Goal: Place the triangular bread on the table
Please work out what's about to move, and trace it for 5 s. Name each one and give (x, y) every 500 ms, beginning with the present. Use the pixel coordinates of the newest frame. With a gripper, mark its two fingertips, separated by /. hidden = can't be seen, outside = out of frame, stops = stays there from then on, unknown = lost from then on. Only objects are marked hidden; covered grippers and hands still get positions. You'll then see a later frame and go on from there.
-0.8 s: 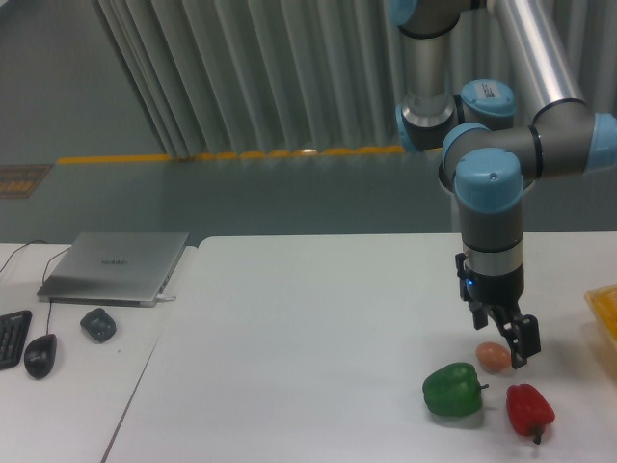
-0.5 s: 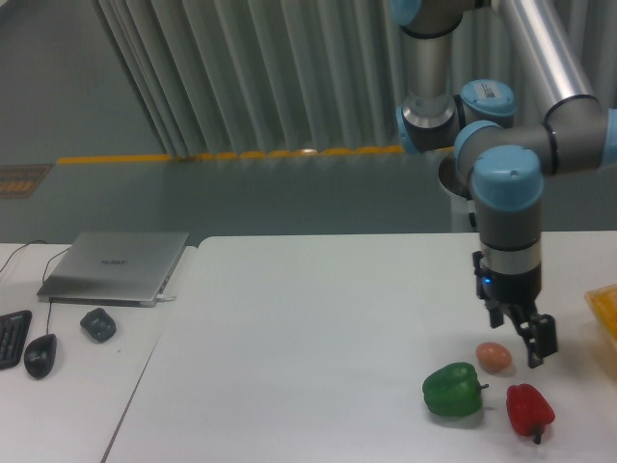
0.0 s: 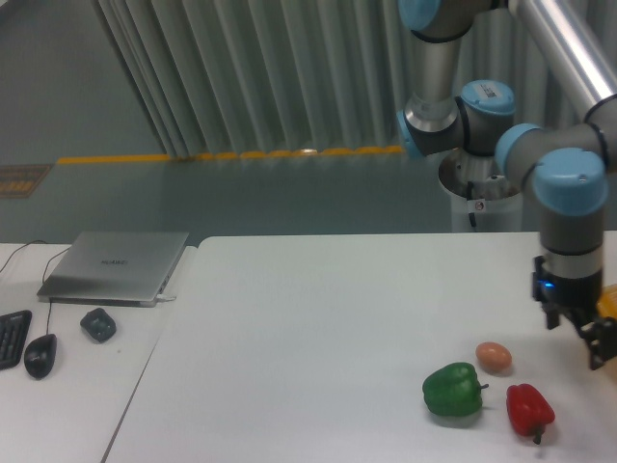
triangular bread: hidden hidden hidden hidden hidden hidden hidden (595, 333) (557, 365) (548, 372) (543, 377)
gripper: (596, 367)/(553, 330) outside outside outside outside outside outside (606, 329)/(594, 319) (574, 364)/(560, 355) (579, 373)/(544, 349) (595, 378)/(545, 346)

